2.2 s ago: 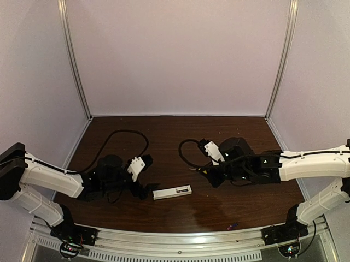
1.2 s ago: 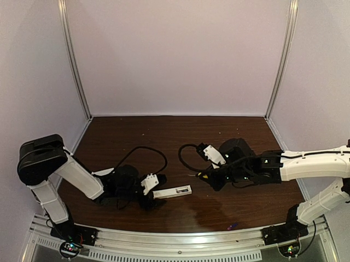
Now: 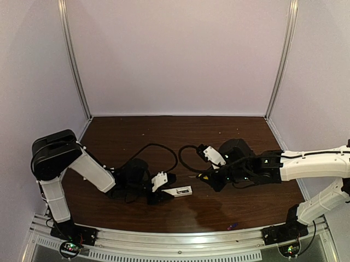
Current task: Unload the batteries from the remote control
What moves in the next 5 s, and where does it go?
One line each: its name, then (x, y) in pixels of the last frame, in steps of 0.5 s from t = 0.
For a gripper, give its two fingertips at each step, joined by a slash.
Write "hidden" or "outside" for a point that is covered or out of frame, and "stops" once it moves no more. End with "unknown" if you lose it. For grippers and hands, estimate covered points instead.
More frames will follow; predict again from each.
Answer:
white remote control: (173, 193) (170, 187) (167, 182) (163, 178) (161, 176) (159, 177) (159, 180) stops
purple battery: (183, 192) (180, 186) (177, 181) (173, 178) (171, 177) (170, 179) (170, 182) stops
yellow-handled screwdriver: (206, 177) (208, 172) (210, 167) (210, 166) (204, 173) (196, 181) (191, 180) (188, 177) stops
left gripper: (171, 188)/(174, 197) (169, 183)/(172, 192) (167, 177)/(169, 186) (165, 173)/(166, 182) (163, 172)/(163, 181) (162, 173)/(162, 182) (162, 176)/(162, 185) stops
right gripper: (199, 179)/(202, 174) (202, 173)/(205, 169) (205, 168)/(208, 164) (206, 166)/(208, 162) (200, 174)/(202, 170) (193, 183)/(194, 178) (188, 182)/(189, 177) (185, 180)/(185, 175) stops

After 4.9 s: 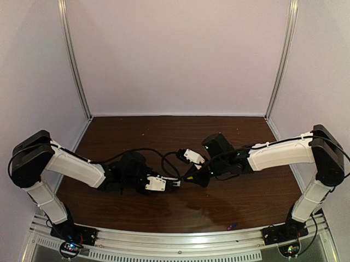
white remote control: (160, 181) (160, 181) (160, 182) (160, 185) (161, 184) (162, 183) (162, 183) (163, 175) (164, 160) (155, 160) (148, 169)
purple battery: (171, 184) (171, 184) (171, 186) (173, 201) (180, 223) (185, 235) stops
yellow-handled screwdriver: (186, 177) (186, 177) (188, 178) (189, 182) (190, 182) (192, 178) (193, 174) (197, 165) (210, 150) (215, 151) (214, 152)
left gripper: (164, 177)/(162, 186) (163, 177)/(162, 186) (163, 179)/(162, 187) (162, 181)/(160, 189) (163, 181)/(161, 189) (164, 179)/(161, 188) (164, 178)/(162, 187) (164, 171)/(164, 180) (162, 156)/(165, 164) (151, 157)/(158, 161) (144, 167)/(152, 169)
right gripper: (184, 180)/(184, 175) (184, 180)/(184, 175) (184, 181)/(185, 176) (186, 186)/(187, 180) (187, 185)/(188, 180) (188, 182)/(189, 176) (189, 178)/(190, 172) (193, 167)/(195, 162) (207, 151)/(210, 147) (212, 152)/(215, 148) (212, 153)/(215, 149)

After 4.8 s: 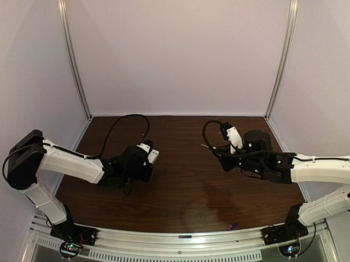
white remote control: (149, 165) (147, 175) stops
yellow-handled screwdriver: (215, 151) (214, 153) (212, 152) (210, 150) (203, 157) (193, 171) (189, 177) (190, 177) (190, 176) stops
left gripper: (144, 163)/(153, 165) (143, 173)/(151, 175) (141, 171)/(152, 172) (140, 169)/(152, 168) (142, 168)/(154, 168) (155, 162)/(164, 172) (170, 164)/(174, 179) (177, 174)/(177, 184) (179, 177)/(179, 184) (180, 178)/(180, 182) (180, 176)/(181, 180)
right gripper: (212, 152)/(215, 148) (211, 154)/(214, 150) (209, 153)/(212, 149) (207, 151)/(209, 147) (199, 159)/(201, 155) (190, 173)/(192, 168) (187, 181)/(188, 175) (187, 181)/(188, 175) (187, 179)/(188, 173) (187, 179)/(188, 173) (188, 176)/(194, 165)

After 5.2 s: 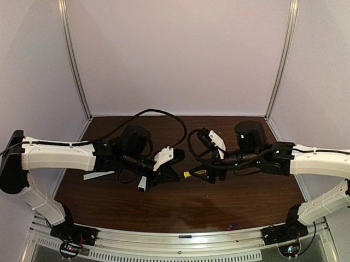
yellow-handled screwdriver: (189, 174) (188, 171) (185, 170) (180, 166) (180, 163) stops
left gripper: (180, 176)/(180, 180) (179, 174)/(179, 177) (178, 172)/(178, 175) (174, 169)/(175, 172) (173, 166)/(175, 169) (171, 164)/(175, 169) (168, 156)/(177, 161) (166, 145)/(174, 149) (163, 144)/(173, 148) (139, 137)/(149, 138) (103, 142)/(113, 143)
right gripper: (189, 174)/(197, 160) (199, 158)/(211, 152) (208, 149)/(220, 149) (210, 149)/(221, 150) (209, 150)/(221, 151) (209, 150)/(220, 151) (209, 150)/(220, 151) (208, 147)/(220, 148) (207, 148)/(219, 148) (209, 148)/(220, 148) (206, 145)/(217, 144)

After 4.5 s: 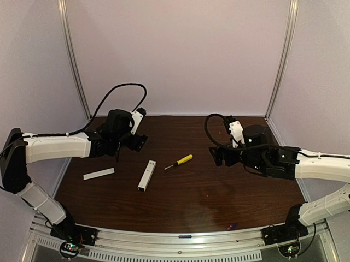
left gripper: (138, 136)/(147, 137) (101, 142)/(111, 143) (87, 146)/(97, 146) (86, 145)/(96, 145) stops
right gripper: (209, 148)/(220, 148) (206, 145)/(217, 144) (211, 144)/(222, 143) (221, 147)/(232, 146) (235, 145)/(245, 144) (248, 142)/(257, 142) (257, 144)/(266, 144) (258, 142)/(268, 143) stops

